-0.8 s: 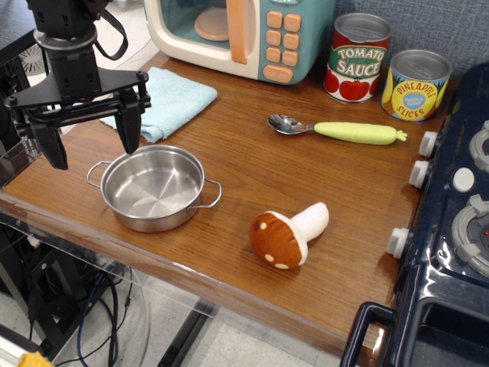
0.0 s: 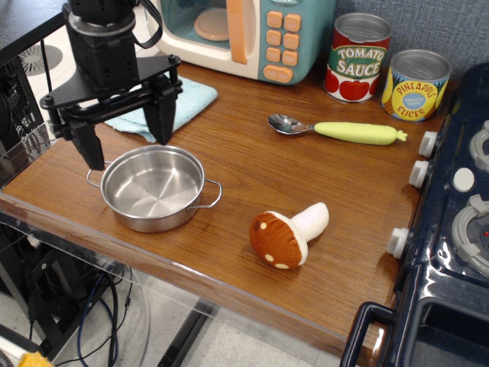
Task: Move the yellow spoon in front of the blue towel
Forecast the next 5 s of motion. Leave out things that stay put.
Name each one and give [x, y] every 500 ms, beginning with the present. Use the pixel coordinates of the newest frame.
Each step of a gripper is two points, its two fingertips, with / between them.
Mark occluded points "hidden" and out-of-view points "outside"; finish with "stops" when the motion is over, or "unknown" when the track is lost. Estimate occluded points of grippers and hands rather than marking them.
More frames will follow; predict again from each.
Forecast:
spoon with yellow handle: [338, 130] [338, 130] [338, 130] [338, 130] [339, 130] [342, 129] [344, 128] [344, 98] [266, 68] [163, 41] [92, 45]
black robot gripper: [97, 169]/[164, 143] [190, 150]/[245, 121] [272, 139]/[316, 107] [315, 145]/[350, 115] [333, 150]/[362, 125] [338, 147]/[358, 127] [342, 144]/[355, 130] [340, 115]/[353, 101] [259, 84]/[281, 72] [150, 56]/[180, 51] [79, 55]/[105, 61]

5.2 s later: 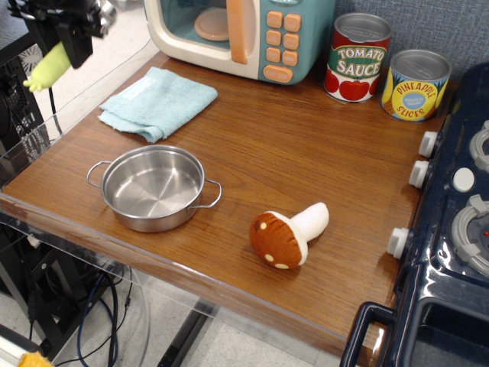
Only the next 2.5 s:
spoon with yellow handle: [67, 49] [75, 88] [83, 134] [88, 138] stops
black robot gripper: [55, 57]/[79, 67] [64, 95]/[82, 106] [72, 140]/[89, 150] [73, 144]/[100, 156] [66, 139]/[106, 154] [53, 96]/[99, 111]

